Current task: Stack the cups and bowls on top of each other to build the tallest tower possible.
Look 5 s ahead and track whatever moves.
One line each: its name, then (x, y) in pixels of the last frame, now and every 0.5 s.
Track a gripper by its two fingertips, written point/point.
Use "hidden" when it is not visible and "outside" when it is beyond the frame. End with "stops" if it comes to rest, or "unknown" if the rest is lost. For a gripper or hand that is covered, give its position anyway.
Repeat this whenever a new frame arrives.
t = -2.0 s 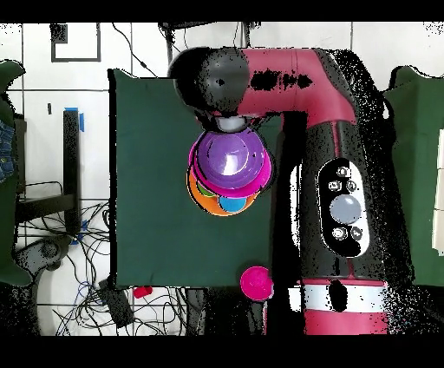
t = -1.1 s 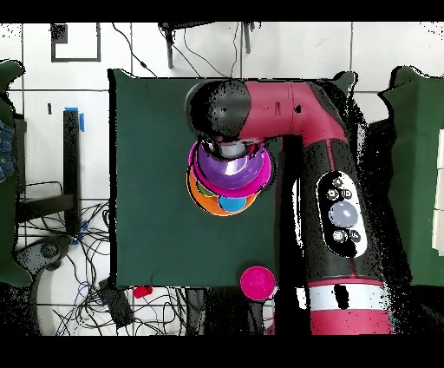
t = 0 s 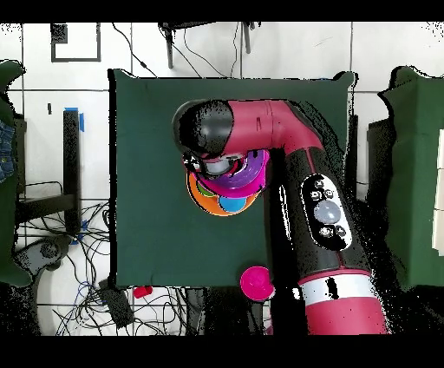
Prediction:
gripper: (214, 165)/(214, 165) (212, 160)/(213, 159) (205, 159)/(221, 155) (203, 159)/(219, 155) (200, 158)/(216, 154) (209, 152)/(226, 148) (248, 134)/(265, 129) (289, 130)/(303, 120) (318, 133)/(329, 122) (329, 153)/(339, 142) (318, 178)/(328, 167)

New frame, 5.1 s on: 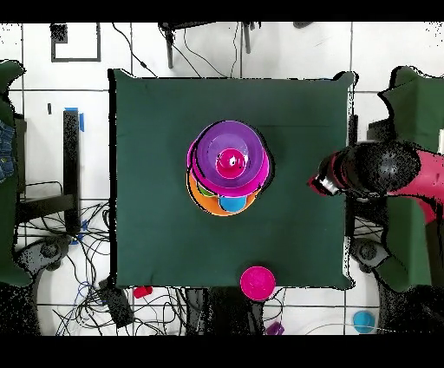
gripper: (313, 182)/(322, 171) (291, 204)/(299, 192) (292, 227)/(301, 216) (296, 241)/(305, 230) (284, 242)/(291, 232) (276, 255)/(284, 245) (273, 271)/(280, 260) (267, 282)/(273, 271) (262, 284)/(269, 274) (259, 286)/(266, 276) (254, 285)/(261, 275)

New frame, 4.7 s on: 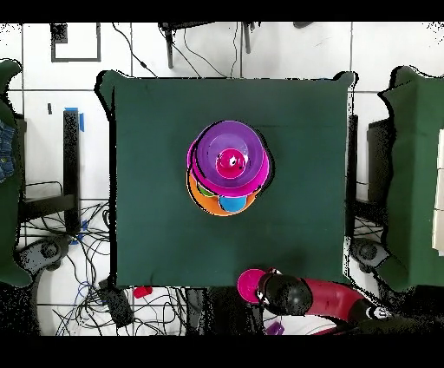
large pink cup: (254, 286) (253, 286) (252, 286) (245, 285) (237, 280) (227, 273) (216, 267) (201, 263) (190, 263) (179, 264) (169, 265)
gripper: (257, 286)/(264, 276) (254, 285)/(261, 274) (249, 280)/(256, 271) (236, 276)/(244, 266) (228, 272)/(236, 262) (221, 264)/(228, 254) (208, 259)/(216, 249) (194, 255)/(202, 246) (181, 254)/(190, 244) (172, 255)/(180, 245) (160, 256)/(169, 246)

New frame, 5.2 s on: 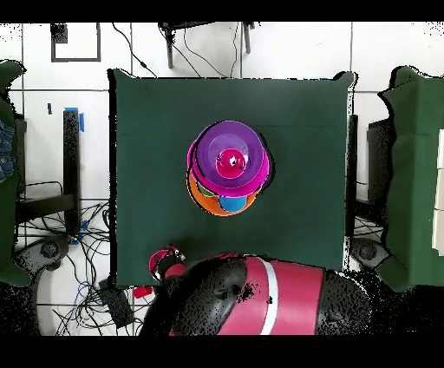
large pink cup: (166, 266) (161, 265) (157, 264) (152, 259) (147, 250) (153, 249) (142, 236) (128, 223) (126, 199) (132, 170) (112, 150)
gripper: (157, 257)/(166, 247) (153, 257)/(162, 248) (149, 254)/(158, 245) (158, 242)/(160, 241) (159, 241)/(160, 240) (159, 235)/(159, 235) (146, 222)/(146, 222) (133, 208)/(133, 208) (130, 187)/(130, 187) (143, 155)/(143, 155) (125, 135)/(125, 135)

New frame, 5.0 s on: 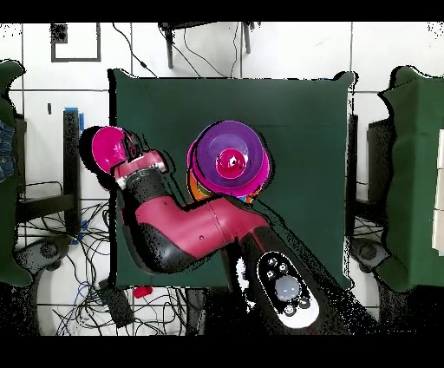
large pink cup: (112, 150) (120, 136) (159, 139) (172, 140) (172, 140) (186, 138) (202, 137) (209, 138) (216, 139) (223, 136) (228, 134)
gripper: (127, 136)/(127, 136) (133, 123)/(133, 123) (179, 121)/(179, 121) (192, 127)/(192, 127) (186, 124)/(186, 124) (206, 122)/(206, 122) (221, 121)/(221, 121) (226, 122)/(226, 122) (230, 122)/(230, 122) (240, 118)/(240, 118) (244, 116)/(244, 116)

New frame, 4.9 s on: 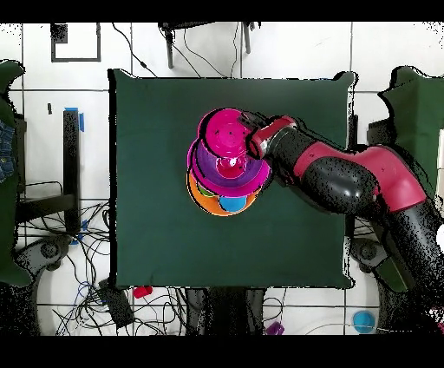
large pink cup: (228, 133) (229, 140) (236, 144) (239, 147) (239, 150) (235, 158) (230, 165) (227, 167) stops
gripper: (244, 115)/(244, 115) (243, 122)/(243, 122) (251, 126)/(251, 126) (254, 130)/(254, 130) (254, 132)/(254, 132) (249, 139)/(249, 139) (242, 148)/(242, 148) (239, 148)/(239, 148) (239, 148)/(239, 148) (239, 148)/(239, 148) (235, 149)/(235, 149)

